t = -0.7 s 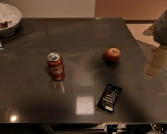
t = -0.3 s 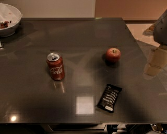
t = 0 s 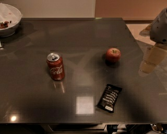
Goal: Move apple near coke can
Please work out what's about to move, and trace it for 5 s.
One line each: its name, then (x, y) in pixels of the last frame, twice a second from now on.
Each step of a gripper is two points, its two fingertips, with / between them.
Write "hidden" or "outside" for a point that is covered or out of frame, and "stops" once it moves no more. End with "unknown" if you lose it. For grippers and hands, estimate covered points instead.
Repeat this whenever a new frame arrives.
red apple: (113, 55) (113, 55) (113, 55) (113, 55) (113, 55) (113, 55) (113, 55) (113, 54) (110, 53) (104, 53) (93, 56)
robot gripper: (142, 74)/(140, 33) (133, 70)/(133, 35) (128, 68)/(129, 36) (126, 67)/(128, 36) (126, 67)/(128, 36) (120, 66)/(124, 38) (115, 64)/(119, 39) (111, 60)/(114, 45) (107, 59)/(109, 47) (101, 59)/(102, 46) (91, 62)/(91, 49)

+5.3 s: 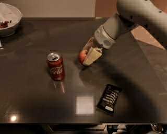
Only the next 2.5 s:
red apple: (86, 57) (80, 62) (76, 65) (75, 67) stops
robot gripper: (85, 64)/(84, 50) (79, 69)/(78, 54) (75, 72)/(73, 58) (74, 74)/(72, 59) (76, 78)/(72, 55) (78, 81)/(72, 49)

